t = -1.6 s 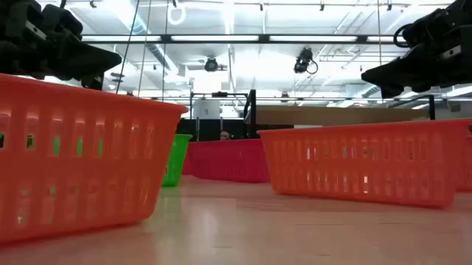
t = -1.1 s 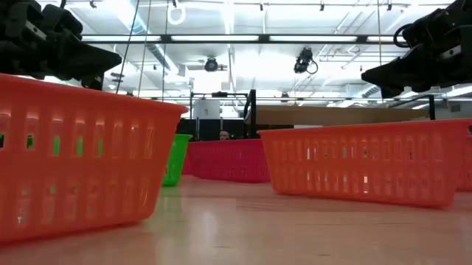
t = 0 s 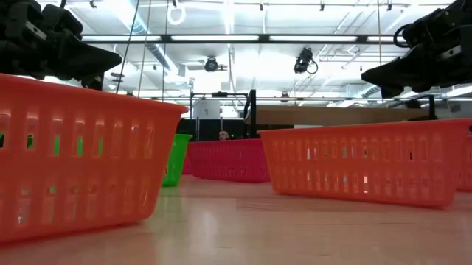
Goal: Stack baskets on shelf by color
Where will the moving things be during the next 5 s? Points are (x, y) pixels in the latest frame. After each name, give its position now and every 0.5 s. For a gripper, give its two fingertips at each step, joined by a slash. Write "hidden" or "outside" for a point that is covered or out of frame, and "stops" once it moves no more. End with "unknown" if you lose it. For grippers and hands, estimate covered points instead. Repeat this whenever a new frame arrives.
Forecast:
red plastic basket: (193, 158) (193, 158) (193, 158) (193, 158) (193, 158) (193, 158) (195, 151) (196, 143) (204, 126) (237, 74) (264, 49)
robot's left gripper: (121, 63)/(119, 60) (121, 62)/(119, 60) (121, 62)/(119, 60) (121, 62)/(119, 59) (128, 40)/(123, 33) (154, 101)/(149, 102) (171, 141)/(165, 148) (175, 166)/(168, 170) (198, 124)/(198, 124) (243, 46)/(243, 46) (276, 53)/(276, 53)
robot's right gripper: (364, 76)/(361, 78) (364, 76)/(361, 78) (364, 76)/(361, 78) (364, 76)/(361, 78) (364, 76)/(361, 78) (362, 56)/(359, 58) (363, 38)/(359, 42) (365, 37)/(361, 43) (367, 35)/(363, 41) (367, 35)/(363, 41) (367, 31)/(363, 37)

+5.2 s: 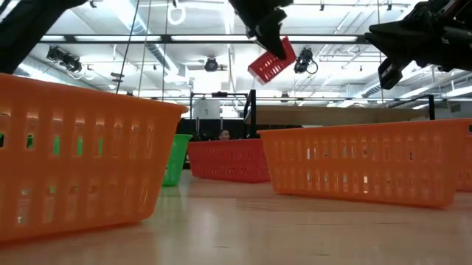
red plastic basket: (272, 61) (274, 82) (275, 90) (276, 94) stops
robot's left gripper: (284, 59)/(284, 59) (285, 81)/(286, 81) (286, 79)/(288, 80) (281, 73)/(284, 74) (252, 48)/(253, 44) (243, 66)/(243, 63) (207, 70)/(207, 66) (202, 79)/(202, 75) (195, 81)/(194, 77) stops
robot's right gripper: (367, 31)/(363, 37) (369, 30)/(365, 36) (369, 30)/(365, 36) (370, 29)/(366, 35) (374, 26)/(369, 33) (374, 22)/(369, 29) (364, 7)/(361, 13) (333, 35)/(332, 42) (425, 103)/(418, 112) (471, 143)/(455, 150) outside/(468, 186)

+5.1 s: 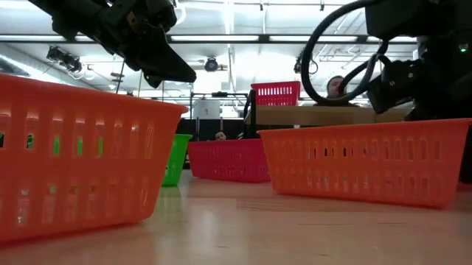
orange plastic basket: (463, 163) (406, 94) (367, 59) (357, 74) (346, 88) (341, 95) stops
robot's left gripper: (194, 80)/(193, 77) (194, 80)/(193, 76) (193, 80)/(192, 76) (192, 80)/(191, 77) (191, 81)/(190, 78) (190, 80)/(189, 76) (190, 79)/(188, 76) (188, 80)/(187, 77) (117, 132)/(109, 128) (72, 108)/(49, 100) (70, 121)/(38, 121)
robot's right gripper: outside/(467, 184) (426, 119)/(426, 120) (363, 40)/(363, 40) (349, 75)/(349, 75) (351, 98)/(351, 98) (348, 98)/(346, 97) (364, 57)/(363, 67) (336, 24)/(327, 43) (310, 78)/(296, 89) (279, 55)/(268, 69) (287, 47)/(272, 62)

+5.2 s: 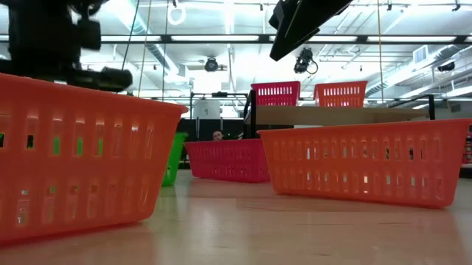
green plastic basket: (136, 158) (162, 134) (184, 85) (191, 82) (207, 85) (267, 106) (319, 87) (331, 82) (325, 87) (332, 90) (333, 100)
orange plastic basket: (366, 163) (366, 163) (366, 163) (366, 163) (366, 163) (452, 163) (459, 164) stops
robot's left gripper: (66, 147)/(33, 149) (91, 140)/(89, 140) (116, 96)/(115, 96) (131, 96)/(130, 96) (151, 86)/(142, 89) (177, 35)/(164, 38) outside (218, 9)/(212, 5) (220, 9)/(214, 5) outside outside
robot's right gripper: (290, 44)/(274, 60) (283, 52)/(273, 66) (240, 42)/(246, 61) (230, 65)/(239, 85) (244, 101)/(246, 105) (278, 109)/(279, 110) (313, 71)/(313, 72) (321, 71)/(321, 72) (319, 75)/(319, 75) (320, 77)/(320, 78) (318, 84)/(318, 84)

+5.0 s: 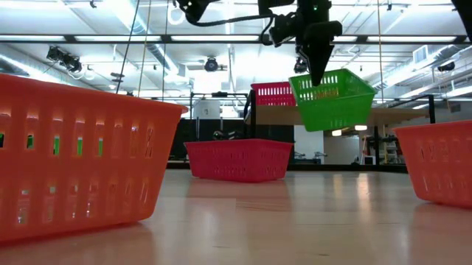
orange plastic basket: (340, 95) (340, 95) (340, 95) (340, 95) (340, 95) (340, 95) (333, 96) (320, 98) (317, 98) stops
green plastic basket: (333, 100) (331, 54) (342, 49) (366, 43) (387, 56) (407, 70) (395, 74) (374, 74) (380, 84) (370, 96) (368, 99)
robot's left gripper: outside outside outside outside outside (170, 8)/(164, 1) outside (186, 1)/outside (185, 1)/outside (184, 4)/outside (196, 8)/(192, 3)
robot's right gripper: (318, 84)/(318, 84) (336, 43)/(336, 43) (347, 40)/(347, 41) (371, 34)/(372, 34) (385, 40)/(385, 40) (399, 57)/(399, 57) (391, 62)/(391, 62) (378, 62)/(378, 61) (375, 62)/(377, 61) (369, 61)/(373, 60) (361, 65)/(364, 66)

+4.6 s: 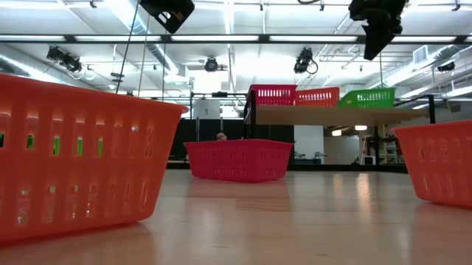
robot's left gripper: (186, 7)/(181, 1) (198, 13)/(195, 9) (199, 31)/(196, 28) (220, 30)/(217, 29) (237, 0)/(236, 1) (242, 34)/(242, 34) (242, 20)/(242, 20) outside outside (235, 19)/(235, 18) (228, 43)/(227, 43)
robot's right gripper: (364, 59)/(368, 60) (355, 65)/(358, 67) (337, 70)/(339, 71) (287, 55)/(289, 58) (276, 95)/(281, 97) (256, 81)/(260, 82) (254, 81)/(258, 82) (225, 76)/(230, 77) (239, 65)/(245, 65) (285, 75)/(286, 73) (319, 84)/(319, 83)

